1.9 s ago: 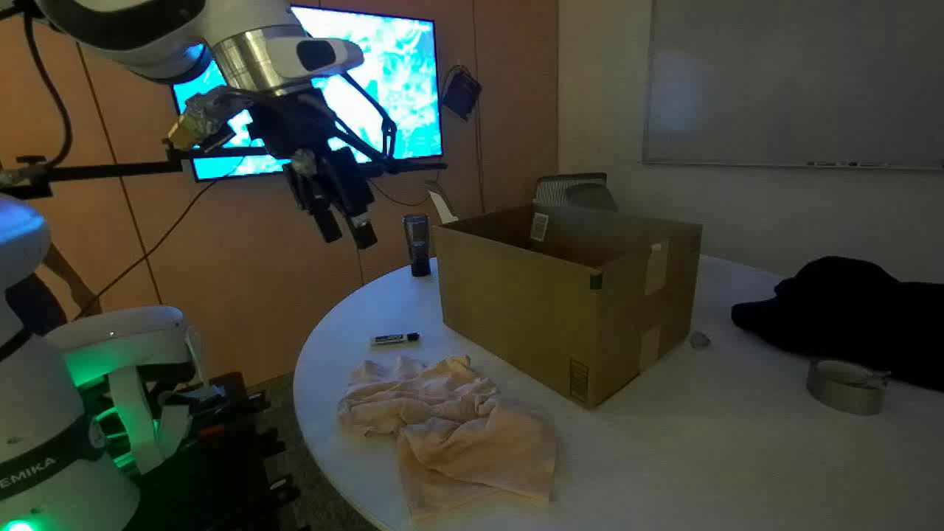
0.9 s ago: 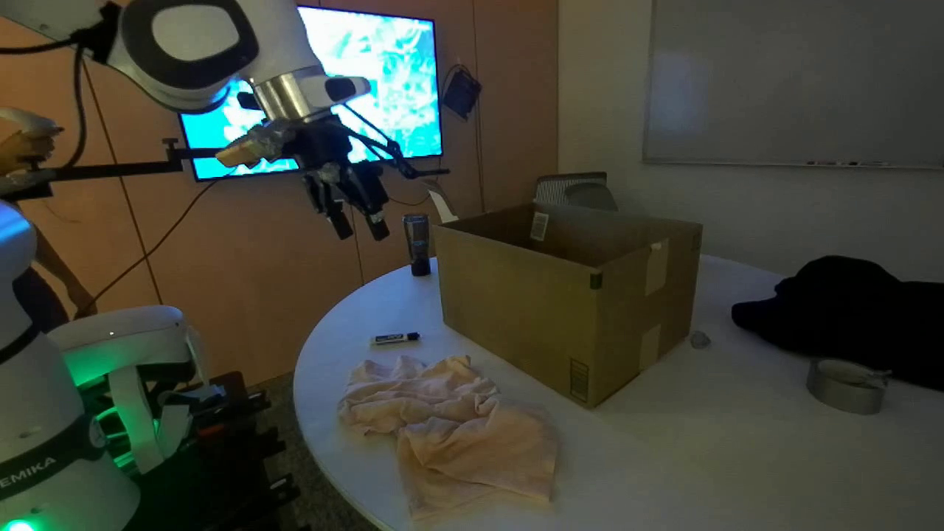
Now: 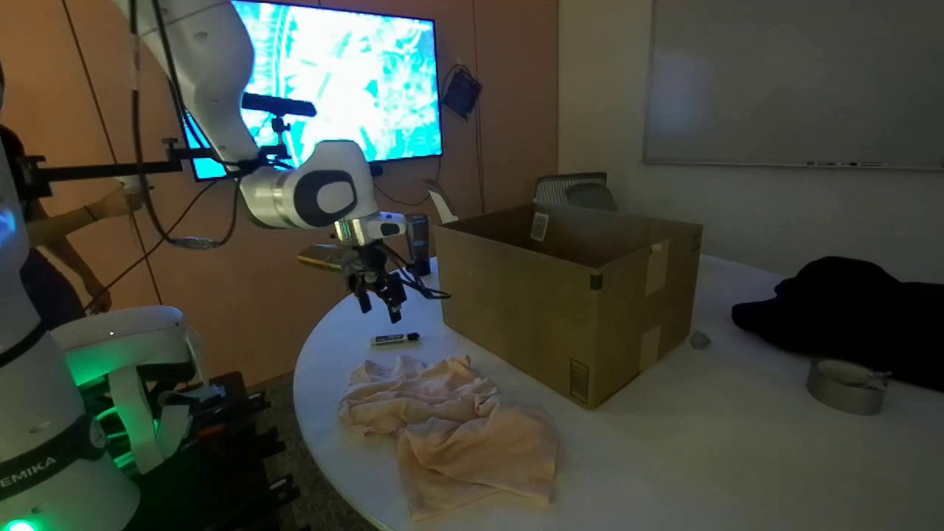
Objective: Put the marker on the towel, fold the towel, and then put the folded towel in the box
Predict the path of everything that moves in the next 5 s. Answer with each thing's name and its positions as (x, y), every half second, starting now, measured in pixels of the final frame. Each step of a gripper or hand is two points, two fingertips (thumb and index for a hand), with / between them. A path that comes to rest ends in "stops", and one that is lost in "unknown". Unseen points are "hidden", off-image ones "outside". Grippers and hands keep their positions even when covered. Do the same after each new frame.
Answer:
black and white marker: (395, 339) (395, 339) (395, 339) (395, 339) (395, 339) (392, 334) (412, 326) (446, 349) (452, 391) (440, 405) (438, 407)
hand on the left: (133, 186)/(146, 198) (120, 186)/(134, 196) (109, 190)/(122, 201) (107, 198)/(121, 210) (99, 180)/(113, 190) (85, 156)/(98, 167) (57, 156)/(70, 165) (50, 181)/(63, 190) outside outside outside
gripper: (396, 320)/(368, 312) (416, 335)/(395, 324) (402, 333)/(383, 322) (400, 348)/(381, 337) (397, 345)/(386, 339) (391, 338)/(386, 336) (409, 329)/(403, 328) (449, 355)/(444, 354) (453, 399)/(448, 397) (437, 419)/(432, 416) (442, 416)/(428, 406)

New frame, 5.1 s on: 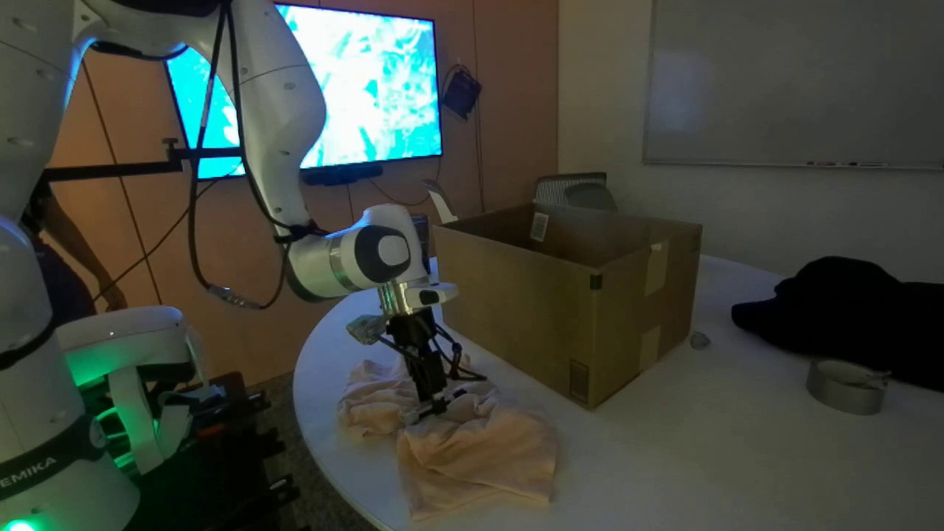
peach towel: (451, 434) (451, 434) (451, 434) (453, 433) (455, 433) (457, 432) (463, 434) (468, 439) (469, 447) stops
hand on the right: (125, 301)/(116, 314) (125, 301)/(116, 314) (124, 301)/(115, 314) (124, 301)/(115, 314) (125, 301)/(116, 314) (125, 301)/(116, 314) (125, 301)/(116, 314) (115, 303)/(107, 316) (96, 308)/(87, 320) (86, 310)/(79, 323) (86, 310)/(79, 323)
gripper: (441, 412)/(426, 401) (413, 375)/(392, 364) (380, 380)/(353, 371) (387, 385)/(359, 376) (391, 390)/(375, 385) (407, 377)/(407, 377) (462, 363)/(461, 363) (451, 393)/(447, 392) (458, 418)/(441, 406) (487, 460)/(459, 429) (469, 438)/(436, 410)

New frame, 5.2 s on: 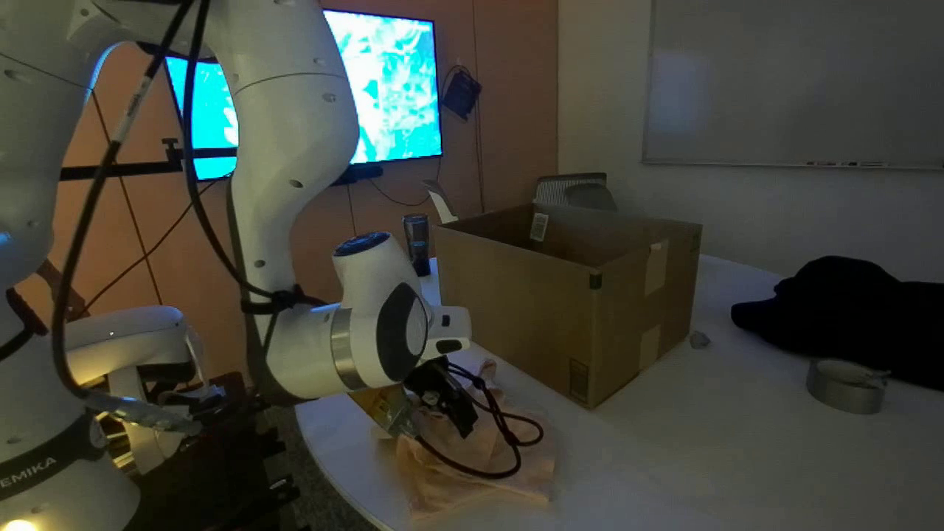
peach towel: (469, 447) (469, 447) (469, 447) (464, 452) (462, 457) (464, 458) (464, 447) (466, 383) (469, 301) (474, 222) (493, 206)
hand on the left: outside outside outside outside outside outside outside outside outside (87, 4)/(103, 15) (123, 34)/(140, 44)
hand on the right: (87, 310)/(80, 323) (86, 310)/(78, 323) (86, 310)/(78, 323) (85, 310)/(77, 323) (83, 310)/(76, 323) (83, 310)/(76, 323) (91, 308)/(84, 321) (98, 306)/(90, 319) (102, 306)/(95, 318) stops
gripper: (464, 432)/(429, 406) (448, 423)/(409, 402) (454, 404)/(416, 388) (447, 429)/(409, 419) (437, 448)/(398, 440) (436, 447)/(419, 445) (437, 426)/(436, 426) (438, 372)/(437, 372) (445, 287)/(444, 287) (473, 192)/(472, 192) (498, 175)/(497, 175)

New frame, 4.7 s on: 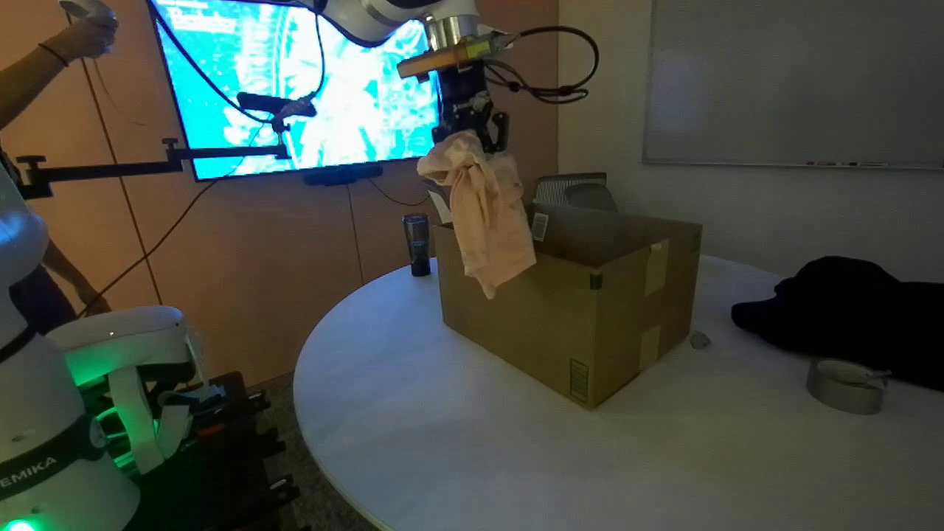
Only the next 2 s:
peach towel: (482, 208) (498, 206) (510, 217) hidden hidden
hand on the left: (100, 15)/(118, 25) (133, 42)/(149, 52) (130, 47)/(146, 58) outside outside
gripper: (483, 178)/(482, 178) (506, 177)/(505, 177) (527, 191)/(514, 194) (544, 187)/(508, 198) (539, 159)/(494, 172)

